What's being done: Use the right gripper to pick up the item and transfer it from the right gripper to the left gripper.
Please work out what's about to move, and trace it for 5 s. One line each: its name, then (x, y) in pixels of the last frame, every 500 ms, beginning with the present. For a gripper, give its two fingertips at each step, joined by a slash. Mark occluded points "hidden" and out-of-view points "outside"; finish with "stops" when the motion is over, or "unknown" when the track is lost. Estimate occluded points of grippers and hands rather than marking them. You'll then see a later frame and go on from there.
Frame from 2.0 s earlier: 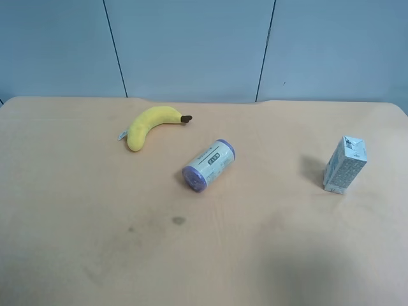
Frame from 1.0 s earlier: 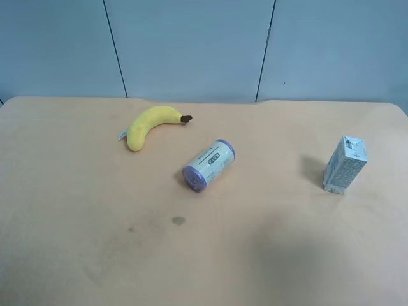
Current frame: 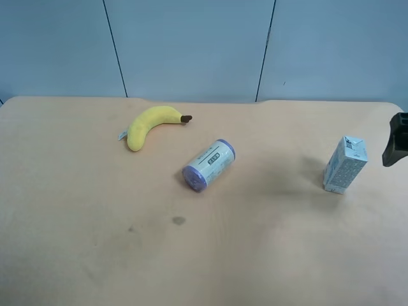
right gripper: (384, 166)/(407, 175) (357, 149)/(407, 159) (337, 136)/(400, 146) (324, 144)/(382, 155) (318, 157)/(373, 168) (311, 165)/(363, 175) (312, 164)/(360, 174) (319, 165)/(359, 173) (325, 166)/(358, 172) (330, 166)/(356, 171) (331, 166)/(355, 170)

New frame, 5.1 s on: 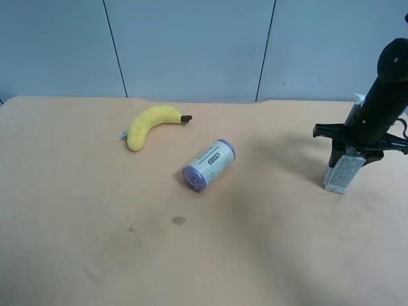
blue and white milk carton: (345, 164) (333, 162) (318, 146) (270, 114) (215, 119) (188, 128) (179, 119) (157, 125) (157, 133) stops
right gripper: (331, 166)/(355, 170) (319, 162)/(344, 167) (305, 144)/(331, 150) (260, 104)/(278, 117) (204, 110)/(223, 123) (179, 118)/(197, 134) (169, 109)/(188, 128) (147, 116)/(165, 134) (148, 124)/(166, 142) stops

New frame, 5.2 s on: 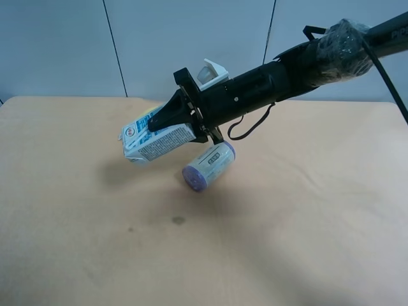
blue and white milk carton: (158, 135) (161, 136) (164, 137) (170, 136) (174, 128) (176, 120) (173, 111) (171, 107) (171, 107) (171, 104) (167, 96)
right gripper: (149, 126)/(166, 143) (151, 128)/(169, 144) (154, 129)/(172, 145) (161, 127)/(178, 143) (166, 118)/(181, 135) (168, 110)/(182, 128) (166, 101)/(179, 121) (165, 97)/(177, 118) (165, 97)/(177, 117) (164, 94)/(176, 115) (161, 83)/(172, 105)
left gripper: outside outside outside (82, 155)/(58, 171) (99, 121)/(86, 142) (111, 88)/(108, 115) (117, 93)/(113, 121) (122, 98)/(118, 128) (137, 93)/(132, 126) (153, 89)/(149, 125) (153, 89)/(149, 125)

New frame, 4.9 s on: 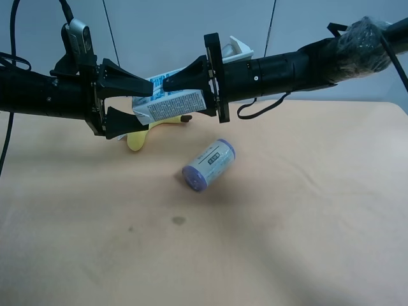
blue and white milk carton: (168, 97) (164, 92) (163, 91) (163, 91) (163, 89) (163, 88) (164, 89) (164, 90) (164, 88) stops
right gripper: (163, 85)/(173, 106) (159, 80)/(169, 102) (158, 78)/(168, 101) (158, 78)/(168, 101) (158, 76)/(168, 99) (158, 76)/(168, 99) (159, 78)/(169, 101) (159, 80)/(169, 102) (159, 75)/(168, 99) (158, 71)/(168, 97) (163, 71)/(175, 98)
left gripper: (153, 89)/(149, 125) (154, 87)/(150, 122) (160, 86)/(157, 122) (164, 85)/(160, 122) (166, 77)/(160, 112) (164, 73)/(158, 107) (161, 75)/(156, 107) (158, 75)/(153, 106) (157, 72)/(153, 101) (156, 69)/(152, 97) (155, 68)/(151, 94)

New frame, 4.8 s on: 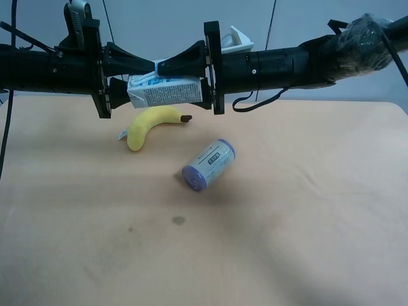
blue and white milk carton: (164, 84) (166, 87) (167, 90) (167, 89) (166, 84) (164, 80) (163, 82) (162, 85) (162, 86) (162, 88) (159, 96)
right gripper: (157, 69)/(167, 95) (170, 75)/(187, 103) (183, 82)/(207, 112) (234, 103)/(267, 108) (292, 104)/(335, 90) (348, 76)/(389, 60) outside outside outside outside outside
left gripper: (155, 67)/(151, 94) (155, 70)/(151, 95) (155, 73)/(151, 96) (155, 72)/(151, 95) (153, 66)/(148, 88) (150, 61)/(145, 83) (150, 64)/(144, 84) (150, 67)/(143, 87) (150, 68)/(143, 88) (150, 70)/(143, 89) (147, 79)/(139, 96)

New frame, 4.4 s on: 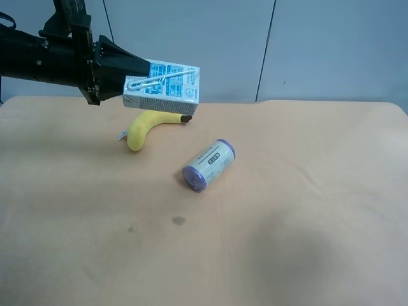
blue and white milk carton: (162, 87) (159, 95) (156, 104) (153, 113) (111, 123) (62, 133) (43, 143) (48, 153) (49, 154) (53, 153) (54, 152)
left gripper: (150, 69)/(143, 89) (148, 78)/(140, 96) (146, 87)/(136, 102) (144, 97)/(133, 109) (110, 109)/(94, 114) (69, 120)/(49, 118) (54, 131)/(31, 126) (58, 142)/(36, 136) (59, 143)/(36, 137) (66, 143)/(31, 136) (50, 128)/(7, 116)

